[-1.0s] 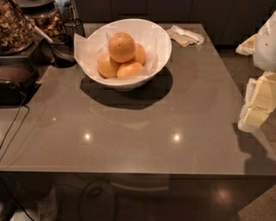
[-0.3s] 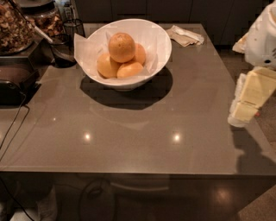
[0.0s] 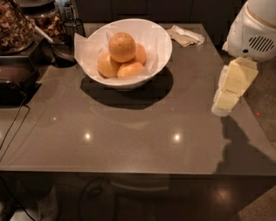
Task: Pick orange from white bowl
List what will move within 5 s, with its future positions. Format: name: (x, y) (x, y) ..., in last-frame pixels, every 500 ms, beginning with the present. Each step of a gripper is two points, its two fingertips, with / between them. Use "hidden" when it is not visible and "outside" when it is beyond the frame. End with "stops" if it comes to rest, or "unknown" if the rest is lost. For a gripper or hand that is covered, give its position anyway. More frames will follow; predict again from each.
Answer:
robot gripper with yellow fingers: (220, 113)/(224, 48) (200, 102)/(208, 44) (189, 94)/(199, 40) (173, 78)/(187, 29) (160, 65)/(175, 20) (148, 57)/(164, 15) (136, 51)/(152, 11) (129, 50)/(145, 12) (122, 52)/(136, 15) (117, 54)/(130, 18) (115, 55)/(127, 20)

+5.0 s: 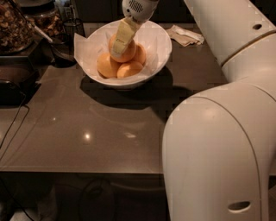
orange: (122, 48) (122, 48) (122, 48) (122, 48) (122, 48) (122, 48) (122, 47) (122, 42) (122, 34) (125, 37) (129, 40)
robot gripper with yellow fingers: (115, 55)/(127, 20) (113, 57)/(125, 21) (112, 58)/(122, 23) (111, 59)/(122, 24) (112, 61)/(122, 27) (115, 61)/(122, 34) (116, 60)/(122, 38) (116, 54)/(123, 33) (117, 46)/(123, 25) (119, 50)/(126, 27) (121, 54)/(129, 30)

